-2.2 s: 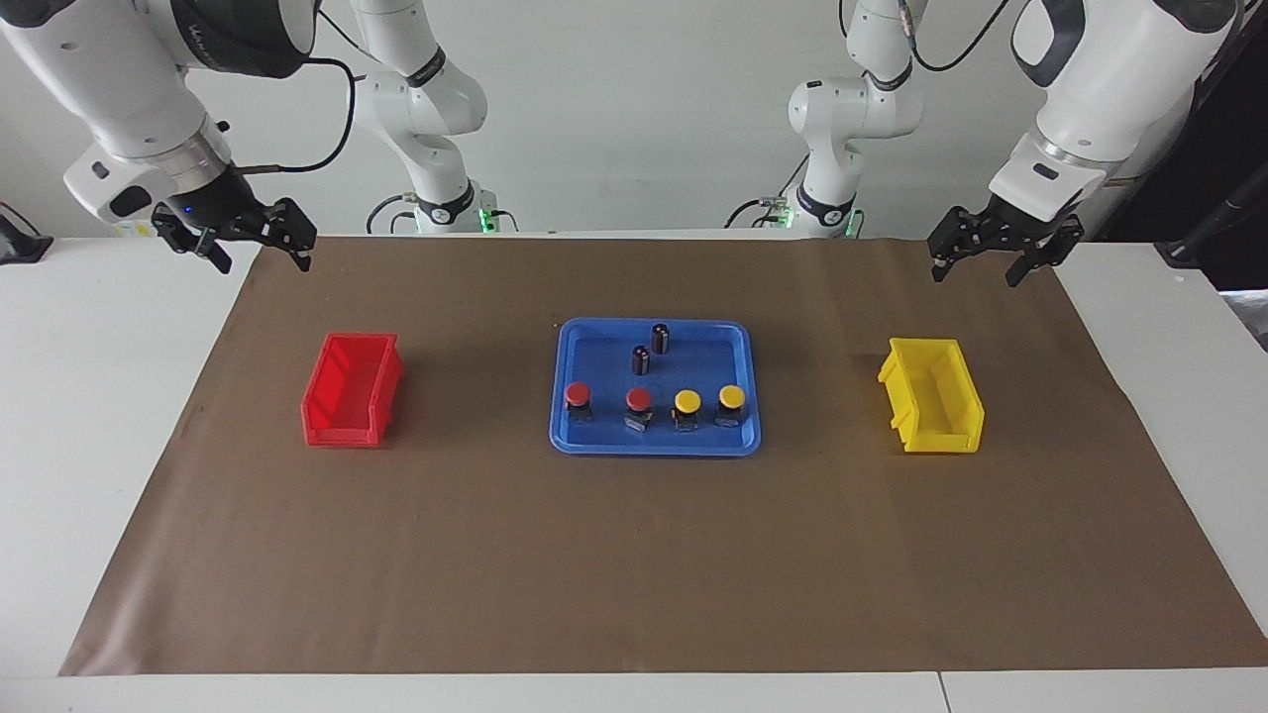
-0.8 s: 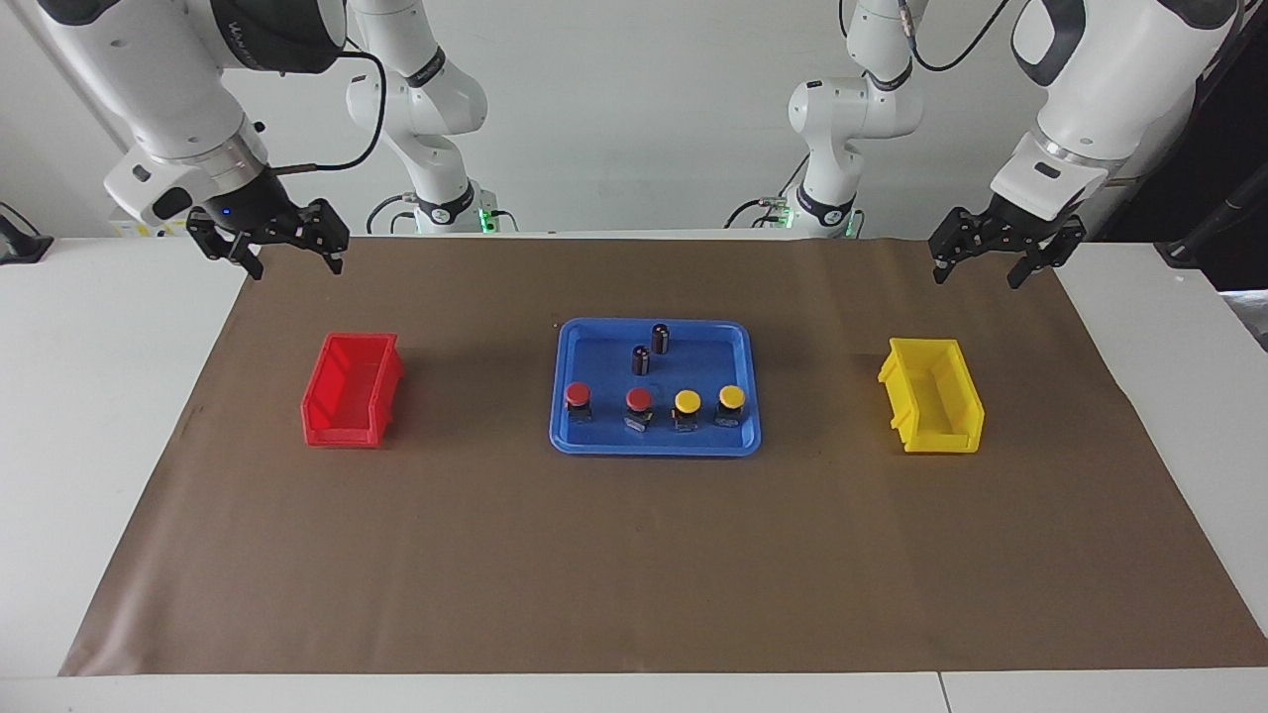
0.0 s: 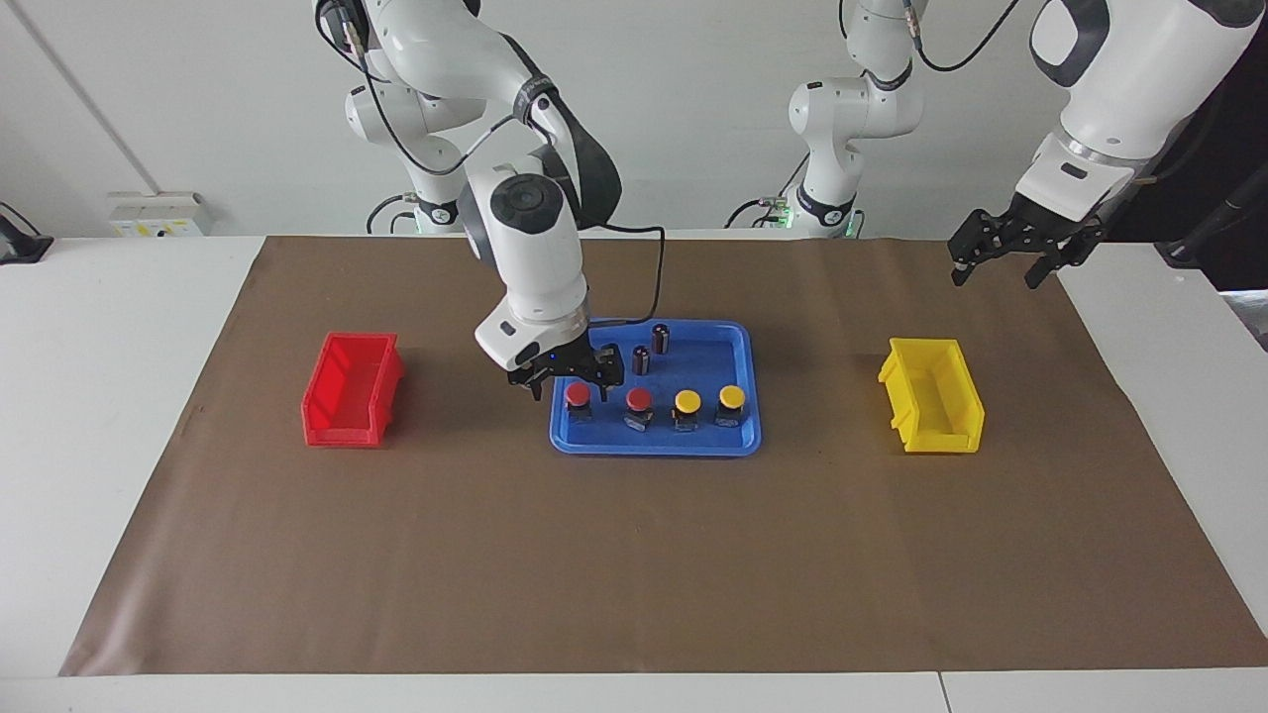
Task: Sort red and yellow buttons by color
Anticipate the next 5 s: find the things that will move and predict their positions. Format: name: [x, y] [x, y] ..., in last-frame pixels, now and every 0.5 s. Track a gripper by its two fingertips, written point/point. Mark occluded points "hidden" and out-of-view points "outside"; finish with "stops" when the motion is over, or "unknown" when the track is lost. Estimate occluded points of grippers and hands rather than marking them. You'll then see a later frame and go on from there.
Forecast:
red push button: [578, 400] [578, 400] [577, 400] [543, 389] [343, 350] [339, 360] [351, 366] stops
yellow push button: [729, 404] [729, 404] [729, 404] [729, 404] [729, 404] [729, 404] [729, 404] [748, 386] [906, 366] [952, 367] [937, 370]
robot's left gripper: [962, 281]/[1031, 282] [980, 283]/[1047, 282] [978, 292]/[1045, 290] [855, 343]/[917, 343] [734, 393]/[778, 393] [718, 398]/[761, 397] [718, 402]/[741, 402] [732, 381]/[756, 380] [934, 351]/[961, 352] [938, 361]/[962, 361] [932, 364]/[954, 363]
robot's right gripper: [541, 398]/[601, 399] [554, 399]/[608, 399] [556, 395]/[598, 394] [541, 383]/[567, 383] [323, 342]/[351, 337] [320, 357]/[345, 352] [336, 364]/[360, 359] [332, 366]/[370, 357] [336, 347]/[390, 335] [593, 363]/[654, 361] [617, 401]/[674, 403]

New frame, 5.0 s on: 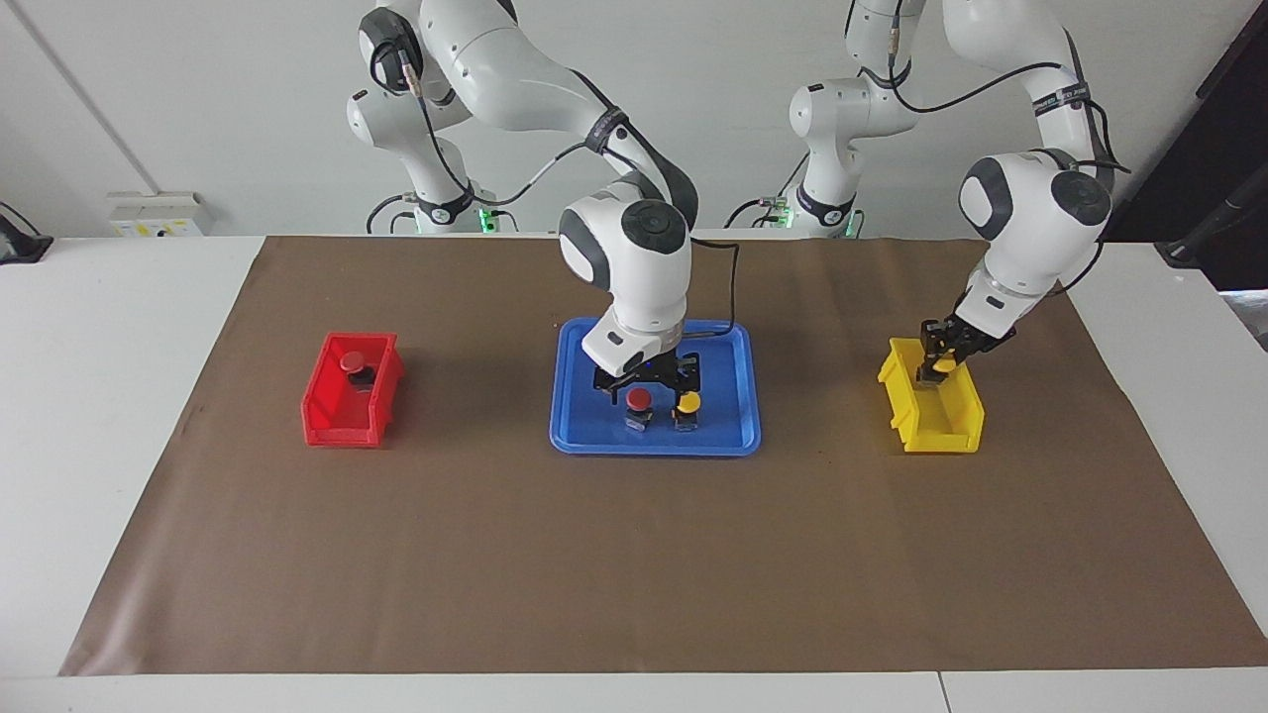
red push button: [638, 408] [638, 408] [634, 407] [541, 391] [352, 365] [342, 384] [337, 396] [343, 401] stops
yellow push button: [685, 408] [685, 408] [685, 408] [685, 408] [685, 408] [685, 408] [685, 408] [685, 408] [690, 406] [768, 386] [956, 385]
robot's left gripper: [932, 364]/[954, 363] [922, 365]/[945, 364] [914, 367]/[944, 366] [940, 354]/[986, 353] [944, 312]/[1013, 316] [719, 396]/[778, 400] [670, 405]/[725, 405] [664, 403]/[714, 402] [677, 409]/[700, 408] [764, 378]/[791, 375] [955, 376]/[982, 377]
robot's right gripper: [617, 401]/[674, 403] [616, 403]/[661, 403] [622, 404]/[650, 404] [519, 385]/[547, 383] [324, 368]/[353, 361] [313, 385]/[341, 375] [320, 395]/[345, 385] [325, 400]/[352, 391] [279, 384]/[342, 363] [248, 315]/[319, 302] [249, 274]/[325, 268]

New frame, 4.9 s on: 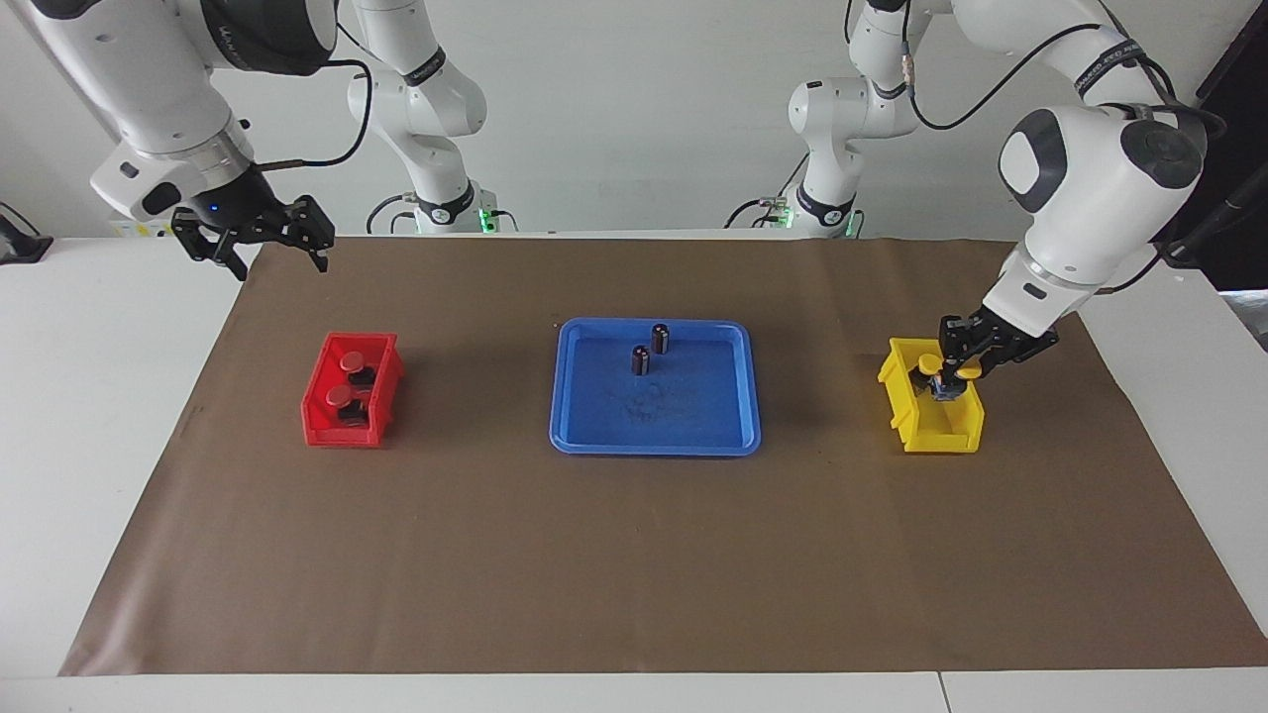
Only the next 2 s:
yellow push button: [955, 382] [955, 402] [942, 413] stops
robot's left gripper: [951, 371]/[978, 372] [954, 392]/[979, 394] [938, 406]/[962, 408] [937, 409]/[967, 411] [968, 373]/[1033, 378]
robot's right gripper: [245, 275]/[320, 268] [254, 278]/[330, 272] [261, 282]/[337, 275] [269, 277]/[343, 271] [272, 277]/[345, 271]

